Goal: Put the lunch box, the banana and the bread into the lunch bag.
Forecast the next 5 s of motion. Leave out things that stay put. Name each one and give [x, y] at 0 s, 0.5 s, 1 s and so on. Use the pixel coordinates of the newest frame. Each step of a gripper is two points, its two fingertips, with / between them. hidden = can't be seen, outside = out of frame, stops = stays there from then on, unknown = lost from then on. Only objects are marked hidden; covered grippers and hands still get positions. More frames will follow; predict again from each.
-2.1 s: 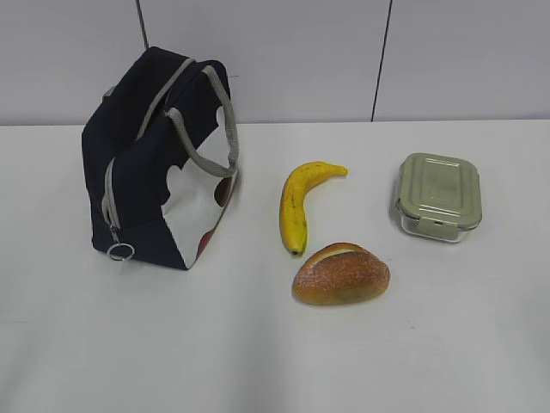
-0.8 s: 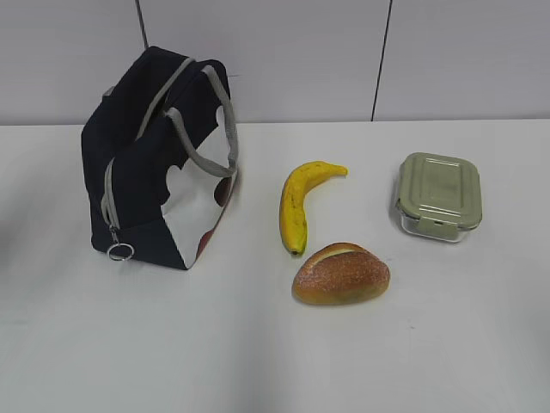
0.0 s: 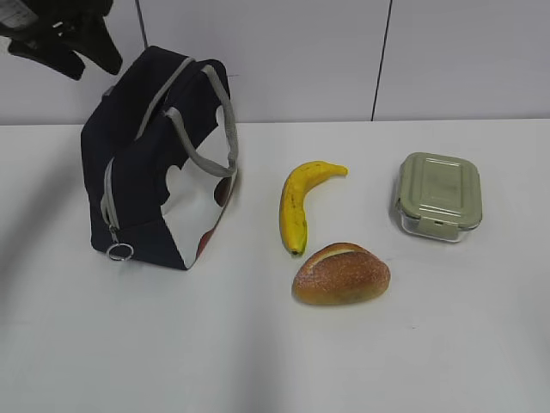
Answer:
navy lunch bag: [159, 161] [157, 161] [156, 161] [162, 159] [170, 155] [173, 154] stops
robot's left gripper: [85, 71]/[114, 66] [113, 84]/[131, 81] [122, 98]/[131, 96] [136, 93]/[136, 93] [151, 86]/[151, 86] [155, 83]/[155, 83] stops
robot's right gripper: outside outside outside outside outside outside outside [544, 191]/outside [486, 143]/[527, 156] [494, 165]/[522, 188] [466, 183]/[486, 206]

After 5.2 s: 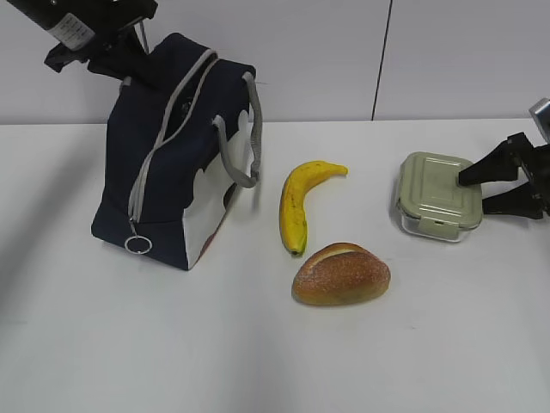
green-lidded lunch box: [438, 196] [438, 196] [438, 196] [438, 196] [437, 196] [436, 195] [437, 188] [442, 172] [390, 115] [299, 56] [224, 69]
robot's right gripper: [462, 182]/[480, 205] [460, 182]/[477, 205] [456, 179]/[472, 202] [456, 180]/[470, 201] [453, 187]/[465, 205] [453, 184]/[463, 202] [453, 184]/[463, 201] [460, 171]/[470, 188] [438, 98]/[449, 119] [312, 11]/[325, 40] [241, 55]/[259, 80]

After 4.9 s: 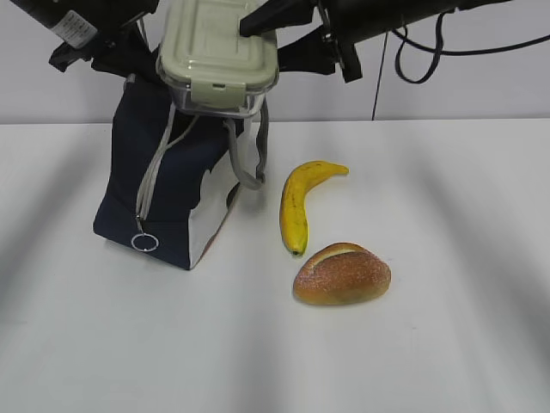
navy lunch bag: [177, 153] [182, 151] [182, 149] [179, 150] [175, 151] [174, 151] [172, 152] [168, 155] stops
green-lidded lunch box: [218, 55] [239, 112] [210, 118] [199, 131] [192, 145] [190, 147] [185, 156] [175, 172] [171, 170] stops
robot's left gripper: [159, 81]/[160, 81] [160, 80]/[161, 80] [162, 79]/[162, 79] [162, 78]/[162, 78] [167, 89]/[167, 89] [167, 90]/[167, 90] [166, 90]/[166, 90] [159, 91]/[159, 91] [154, 90]/[154, 90] stops
robot's right gripper: [247, 33]/[264, 61] [259, 90]/[280, 109] [221, 90]/[247, 102] [183, 120]/[210, 130] [179, 124]/[205, 133] [176, 123]/[203, 132] [168, 136]/[194, 146] [149, 138]/[183, 152] [205, 84]/[240, 98] [280, 42]/[317, 47] [311, 147]/[350, 150]

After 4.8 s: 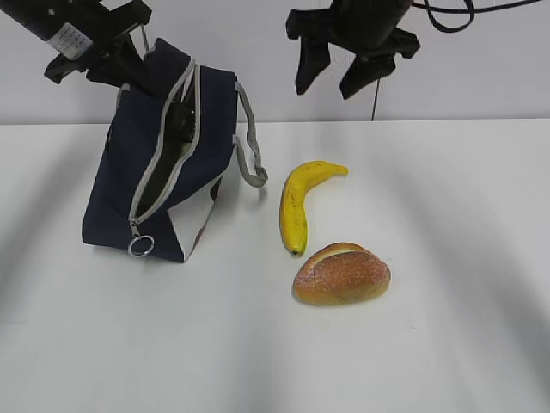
yellow banana: [302, 200] [302, 200] [302, 200] [302, 200] [307, 197] [298, 139] [226, 93] [193, 158] [183, 145] [175, 150] [169, 153]
robot's right gripper: [302, 90]/[340, 93] [290, 180]/[330, 181] [279, 202]/[316, 203] [273, 202]/[307, 205] [279, 208]/[300, 209] [313, 145]/[334, 142] [202, 82]/[224, 82] [189, 162]/[209, 159] [167, 136]/[189, 138] [164, 129]/[206, 133] [239, 66]/[279, 65]

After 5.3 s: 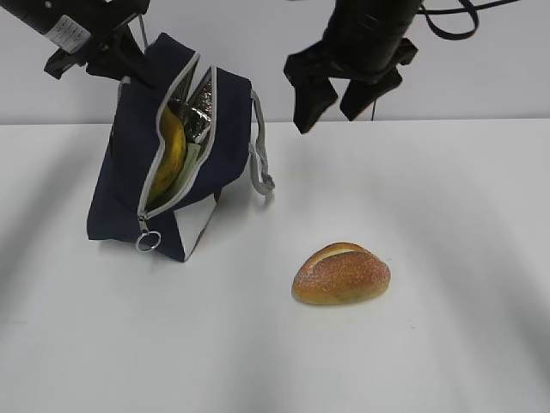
brown bread roll: [341, 274] [341, 274] [341, 274] [341, 272] [337, 260] [334, 247] [326, 219] [277, 123] [198, 90] [197, 130] [188, 137]
robot's right gripper: [304, 127]/[343, 115] [360, 230]/[390, 205] [362, 253]/[376, 218] [353, 262]/[353, 218] [347, 288]/[344, 246] [346, 285]/[344, 256] [330, 231]/[334, 206] [268, 121]/[291, 110] [189, 77]/[217, 90] [193, 117]/[219, 131] [168, 132]/[209, 137]

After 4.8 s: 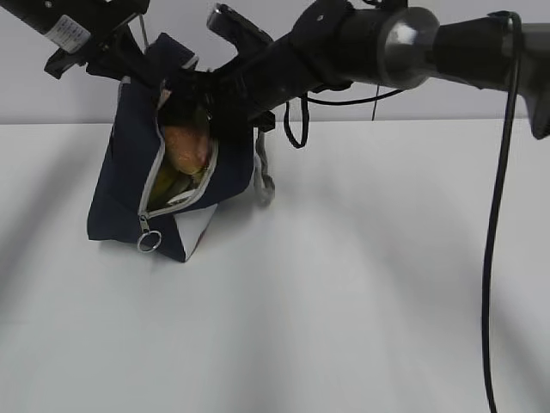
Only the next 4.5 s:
navy lunch bag: [173, 151] [175, 149] [174, 149] [174, 149] [174, 149] [174, 149] [174, 149] [174, 148] [231, 123] [253, 130]
yellow banana: [168, 162] [169, 163] [169, 163] [169, 163] [169, 163] [169, 163] [169, 163] [170, 163] [233, 130] [259, 140]
brown bread roll: [186, 134] [191, 140] [188, 139] [184, 145] [184, 145] [184, 145] [185, 145] [186, 145] [225, 137] [256, 147]
robot's left gripper: [154, 83]/[154, 83] [156, 82]/[156, 82] [156, 82]/[156, 82] [156, 82]/[156, 82] [156, 82]/[156, 82] [157, 82]/[157, 82] [157, 82]/[157, 82] [157, 82]/[157, 82] [192, 66]/[192, 66] [230, 70]/[230, 70]
robot's right gripper: [168, 118]/[204, 130] [172, 129]/[214, 131] [169, 118]/[210, 115] [189, 109]/[228, 96] [261, 97]/[297, 101] [240, 110]/[267, 122] [233, 121]/[248, 129] [238, 126]/[239, 126] [273, 63]/[273, 63] [301, 73]/[302, 73]

